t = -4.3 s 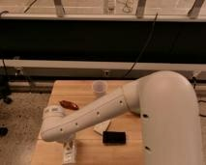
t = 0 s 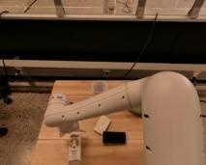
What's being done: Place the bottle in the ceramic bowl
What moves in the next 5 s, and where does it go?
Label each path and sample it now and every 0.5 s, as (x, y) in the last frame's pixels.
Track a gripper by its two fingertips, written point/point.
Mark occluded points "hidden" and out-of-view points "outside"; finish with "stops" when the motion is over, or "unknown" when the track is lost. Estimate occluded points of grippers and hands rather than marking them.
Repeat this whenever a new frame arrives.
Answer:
white labeled bottle: (75, 149) (76, 150) (76, 152) (76, 152) (76, 152) (76, 152) (77, 153) (79, 147) (84, 137) (90, 127) (96, 117)
robot's right gripper: (85, 132)/(61, 138) (85, 133)/(62, 139) (85, 134)/(62, 140) (87, 136)/(64, 142) (89, 142)/(65, 146) (88, 148)/(67, 151) (81, 151)/(73, 152) (80, 146)/(76, 147) (87, 128)/(82, 128) (93, 116)/(89, 117) (98, 109)/(93, 109)

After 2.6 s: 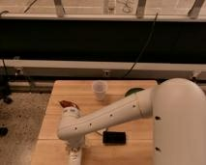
white labeled bottle: (76, 152) (77, 153) (79, 145) (85, 135) (91, 125) (97, 115) (103, 104) (106, 102) (109, 101) (112, 100) (115, 100)
robot's right gripper: (87, 149)/(68, 151) (80, 152)/(75, 153) (81, 143)/(77, 144) (88, 125)/(84, 125) (95, 115)/(90, 115) (99, 108)/(94, 108) (104, 102)/(100, 102) (109, 100)/(105, 100) (113, 99)/(109, 99) (117, 99)/(113, 98) (119, 99)/(115, 98)

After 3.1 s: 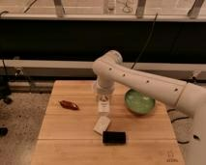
white labeled bottle: (104, 102) (107, 102) (110, 101) (113, 100) (116, 99) (118, 99) (121, 98) (124, 97) (127, 96) (130, 96) (133, 95)
robot's right gripper: (106, 102)/(102, 102) (110, 100)/(106, 100) (114, 99)/(110, 99) (118, 99)/(114, 98) (120, 98)/(116, 98) (122, 98)/(118, 97) (124, 97)/(120, 96) (126, 97)/(123, 95) (129, 96)/(125, 94) (131, 96)/(128, 94) (134, 95)/(130, 94)

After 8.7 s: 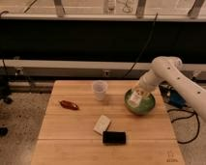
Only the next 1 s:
white labeled bottle: (136, 96) (137, 97) (142, 97)
robot's right gripper: (138, 96)/(135, 94) (140, 97)/(135, 94) (147, 99)/(137, 93)

